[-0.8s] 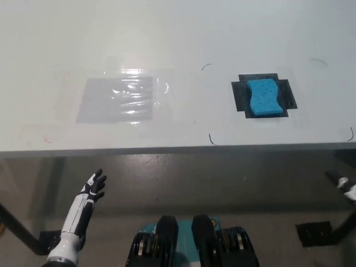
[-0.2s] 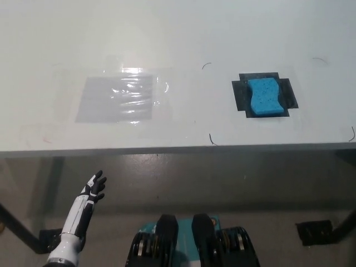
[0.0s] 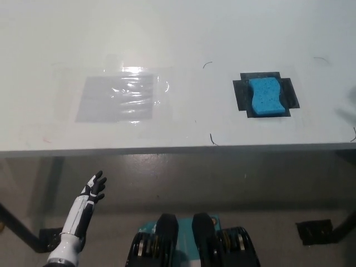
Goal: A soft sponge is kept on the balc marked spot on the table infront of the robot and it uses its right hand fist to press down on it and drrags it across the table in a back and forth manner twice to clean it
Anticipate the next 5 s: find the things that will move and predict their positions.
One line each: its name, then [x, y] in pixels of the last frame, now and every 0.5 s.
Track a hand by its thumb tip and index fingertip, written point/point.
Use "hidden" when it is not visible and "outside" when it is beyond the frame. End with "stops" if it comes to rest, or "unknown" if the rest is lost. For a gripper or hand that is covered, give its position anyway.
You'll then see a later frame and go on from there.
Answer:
blue sponge: [266, 97] [266, 97] [266, 97] [272, 99] [274, 101] [213, 110] [182, 119] [257, 109] hidden hidden hidden
left robot hand: [101, 172]/[106, 179] [102, 172]/[106, 179] [105, 169]/[109, 176] [108, 170]/[112, 176] [111, 179]/[115, 185] [114, 183]/[118, 190] [115, 188]/[118, 194] [115, 190]/[118, 196] [115, 191]/[118, 198] [115, 193]/[119, 200] [118, 194]/[122, 201]
right robot hand: outside outside [231, 34]/[251, 27] [241, 81]/[257, 70] [249, 86]/[260, 76] [181, 94]/[208, 86] [145, 105]/[172, 93] [228, 95]/[246, 84] outside [353, 88]/[355, 78] [297, 88]/[311, 79]

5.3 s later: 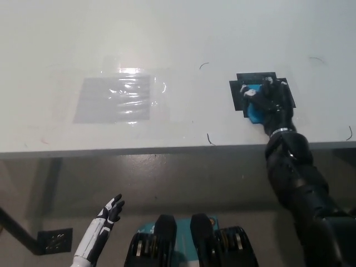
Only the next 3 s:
left robot hand: [121, 195]/[124, 202] [121, 195]/[125, 202] [121, 198]/[125, 206] [120, 202]/[124, 209] [122, 197]/[125, 203] [124, 185]/[127, 191] [125, 178]/[128, 185]
right robot hand: [242, 87]/[266, 80] [232, 87]/[264, 80] [266, 80]/[298, 47] [285, 138]/[326, 97] [277, 214]/[312, 171] [269, 210]/[297, 170] [269, 211]/[296, 170]

